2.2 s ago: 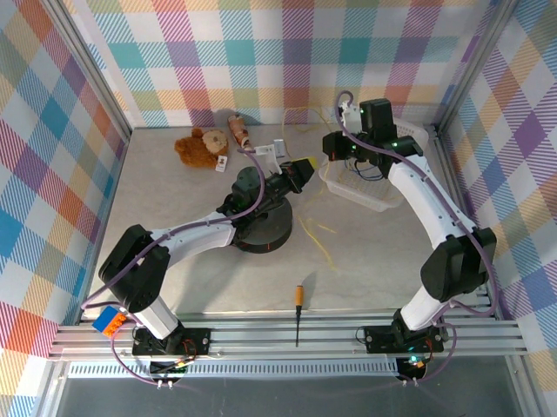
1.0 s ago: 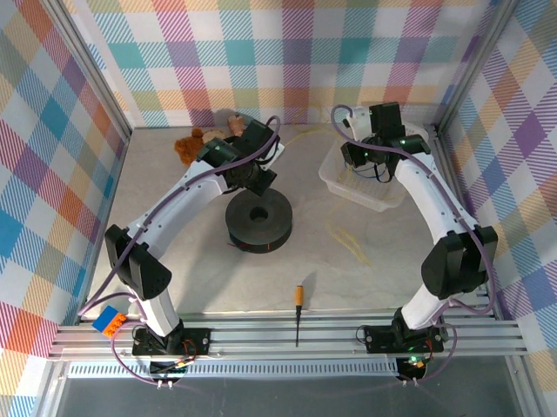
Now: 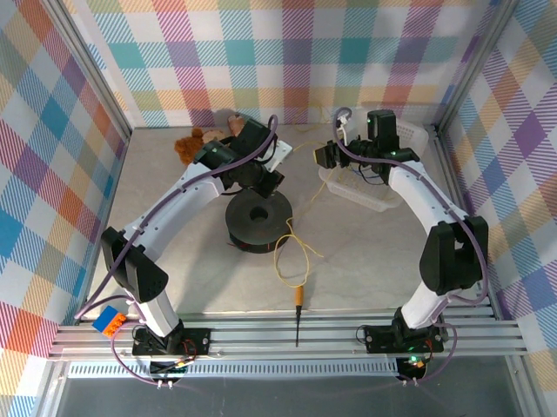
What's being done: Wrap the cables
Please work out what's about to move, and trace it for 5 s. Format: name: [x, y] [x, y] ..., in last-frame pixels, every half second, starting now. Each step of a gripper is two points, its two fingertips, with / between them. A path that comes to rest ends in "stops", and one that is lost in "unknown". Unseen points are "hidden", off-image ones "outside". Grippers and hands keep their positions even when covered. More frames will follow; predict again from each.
dark grey cable spool: [259, 220] [259, 220] [259, 220] [259, 220] [259, 214] [257, 199] [254, 200] [251, 201] [249, 201] [249, 199] [251, 196]
yellow cable: [302, 209] [303, 202] [304, 194] [309, 188] [314, 185] [313, 183] [312, 183] [310, 183] [299, 185] [285, 189] [274, 188]
robot's left gripper: [274, 180]/[274, 180] [269, 175]/[278, 181] [210, 180]/[241, 177] [218, 211]/[241, 200] [238, 211]/[248, 204] [246, 184]/[246, 183] [256, 187]/[257, 187] [256, 185]/[266, 188] [223, 171]/[257, 176] [199, 175]/[231, 170] [210, 177]/[234, 168]
robot's right gripper: [315, 151]/[329, 142] [319, 151]/[320, 151] [338, 150]/[338, 150] [364, 149]/[365, 149] [370, 153]/[370, 153] [370, 154]/[371, 154] [374, 156]/[374, 156] [370, 159]/[370, 159] [356, 159]/[356, 160] [342, 161]/[342, 161] [314, 165]/[315, 165]

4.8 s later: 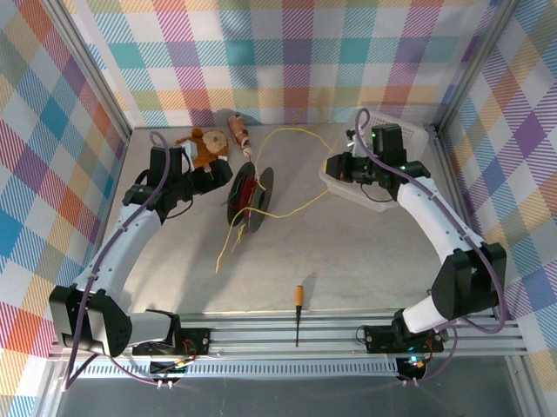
dark grey cable spool: [250, 197] [252, 194] [254, 191] [257, 196] [256, 204] [252, 210] [249, 215] [249, 215] [252, 217] [246, 207] [237, 173]
yellow cable: [278, 191] [268, 182] [266, 184] [267, 196] [267, 209] [267, 216] [266, 222] [265, 222] [268, 224] [269, 210] [275, 193]
robot's left gripper: [201, 177]/[228, 168] [215, 167]/[238, 160] [228, 156]/[245, 153] [234, 162]/[248, 161] [223, 182]/[242, 181] [218, 188]/[244, 189] [225, 188]/[245, 190] [232, 186]/[248, 189] [240, 189]/[241, 189] [230, 186]/[231, 186] [214, 150]/[215, 150]
robot's right gripper: [324, 166]/[325, 166] [311, 152]/[312, 152] [315, 151]/[315, 152] [313, 155]/[313, 155] [305, 173]/[306, 173] [309, 176]/[309, 176] [305, 178]/[306, 178] [305, 179]/[305, 179] [304, 179]/[304, 179] [309, 164]/[310, 164] [317, 165]/[318, 165]

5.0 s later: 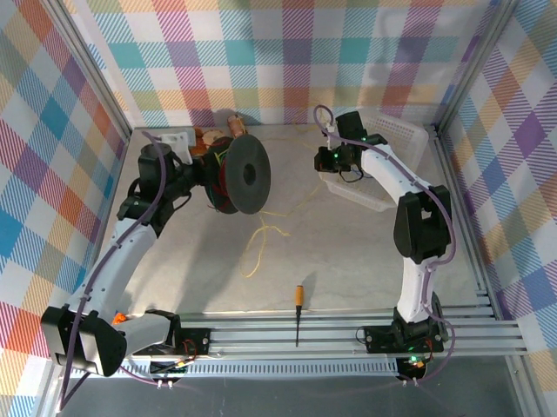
dark grey cable spool: [238, 175] [223, 144] [208, 123] [203, 107] [203, 91] [205, 81] [215, 73] [220, 67] [219, 69] [219, 72] [220, 76]
yellow cable: [276, 192] [261, 204] [242, 211] [223, 201] [200, 176] [200, 169] [220, 168] [237, 163] [245, 162] [249, 164] [248, 170]
robot's left gripper: [215, 153]/[216, 153] [193, 129]/[194, 128] [180, 120]/[181, 119] [178, 111]/[179, 110] [170, 87]/[171, 86] [167, 80]/[168, 79] [174, 71]/[174, 70] [178, 64]/[178, 63] [171, 62]/[171, 61] [176, 70]/[176, 69] [180, 75]/[180, 74]
robot's right gripper: [318, 164]/[319, 164] [295, 176]/[296, 176] [254, 187]/[254, 186] [257, 185]/[259, 184] [275, 182]/[294, 175] [278, 186]/[299, 181] [269, 170]/[288, 162] [269, 141]/[280, 134] [265, 127]/[273, 120] [261, 121]/[268, 116] [264, 115]/[264, 115]

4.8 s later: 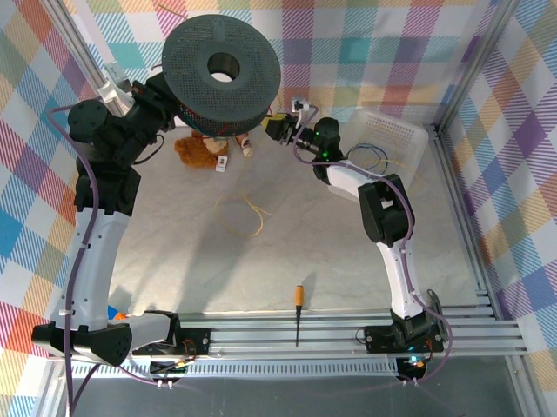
dark grey cable spool: [221, 75] [217, 78] [195, 71] [186, 75] [181, 79] [189, 88] [210, 109] [227, 137] [243, 162] [251, 171] [252, 173]
yellow cable: [247, 168] [251, 174] [242, 179] [243, 188] [245, 192] [243, 197] [241, 209] [246, 221] [255, 231] [268, 225] [275, 214]
robot's left gripper: [178, 73]/[178, 72] [172, 77]/[172, 75] [159, 71]/[159, 70] [156, 74]/[156, 73] [152, 84]/[152, 82] [157, 84]/[157, 83] [193, 95]/[194, 94] [220, 123]/[221, 122] [231, 137]/[233, 137] [245, 145]/[254, 146] [240, 142]/[256, 144]
robot's right gripper: [262, 117]/[266, 115] [266, 132]/[266, 132] [260, 154]/[260, 153] [260, 183]/[260, 182] [269, 180]/[269, 179] [262, 197]/[262, 197] [261, 195]/[261, 195] [270, 209]/[270, 209] [282, 197]/[282, 196] [296, 203]/[297, 202] [301, 194]/[302, 193]

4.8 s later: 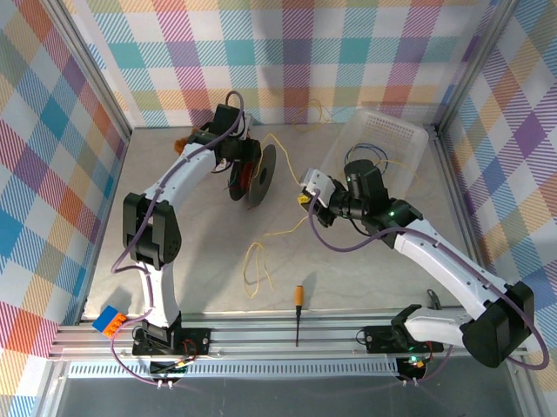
dark grey cable spool: [252, 173] [252, 173] [252, 172] [251, 175] [248, 181] stops
yellow cable: [275, 217] [275, 210] [275, 203] [276, 203] [277, 208] [277, 212] [277, 214] [276, 216] [276, 217] stops
robot's left gripper: [246, 146]/[258, 148] [229, 138]/[253, 138] [226, 138]/[252, 138] [224, 136]/[250, 138] [219, 138]/[245, 139] [218, 160]/[243, 157] [215, 162]/[240, 159] [218, 163]/[239, 162] [220, 168]/[242, 169] [223, 168]/[242, 169] [225, 165]/[244, 167]
robot's right gripper: [300, 196]/[300, 196] [303, 189]/[303, 188] [298, 172]/[298, 172] [300, 169]/[300, 169] [303, 179]/[303, 178] [302, 189]/[302, 189] [302, 191]/[302, 190] [298, 195]/[298, 194] [297, 193]/[298, 193] stops

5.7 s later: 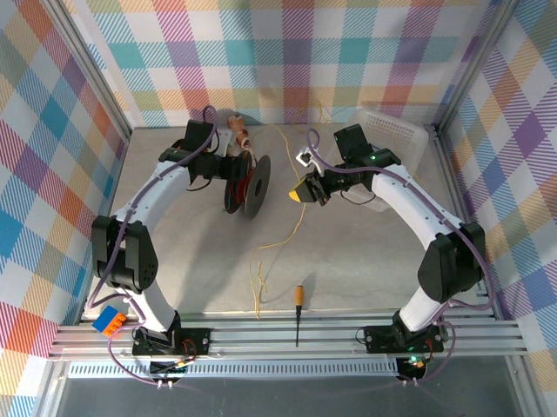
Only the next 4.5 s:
dark grey cable spool: [247, 184] [247, 184] [247, 184] [248, 184] [242, 185] [238, 182] [228, 158] [208, 122] [195, 117] [205, 132]
yellow cable: [277, 222] [276, 222] [276, 222] [275, 222] [276, 217] [284, 202] [292, 198] [288, 216] [272, 231] [265, 242]
robot's left gripper: [232, 163]/[247, 166] [235, 161]/[246, 163] [238, 162]/[248, 164] [241, 162]/[242, 162] [231, 164]/[232, 165] [225, 163]/[226, 163] [210, 142]/[211, 142] [181, 109]/[181, 108] [167, 114]/[168, 114] [187, 125]/[188, 124]
robot's right gripper: [290, 195]/[291, 194] [290, 195]/[290, 195] [290, 195]/[290, 195] [289, 195]/[290, 195] [295, 188]/[296, 188] [311, 168]/[312, 168] [324, 165]/[324, 165] [301, 192]/[301, 192] [274, 211]/[275, 211] [255, 218]/[255, 217]

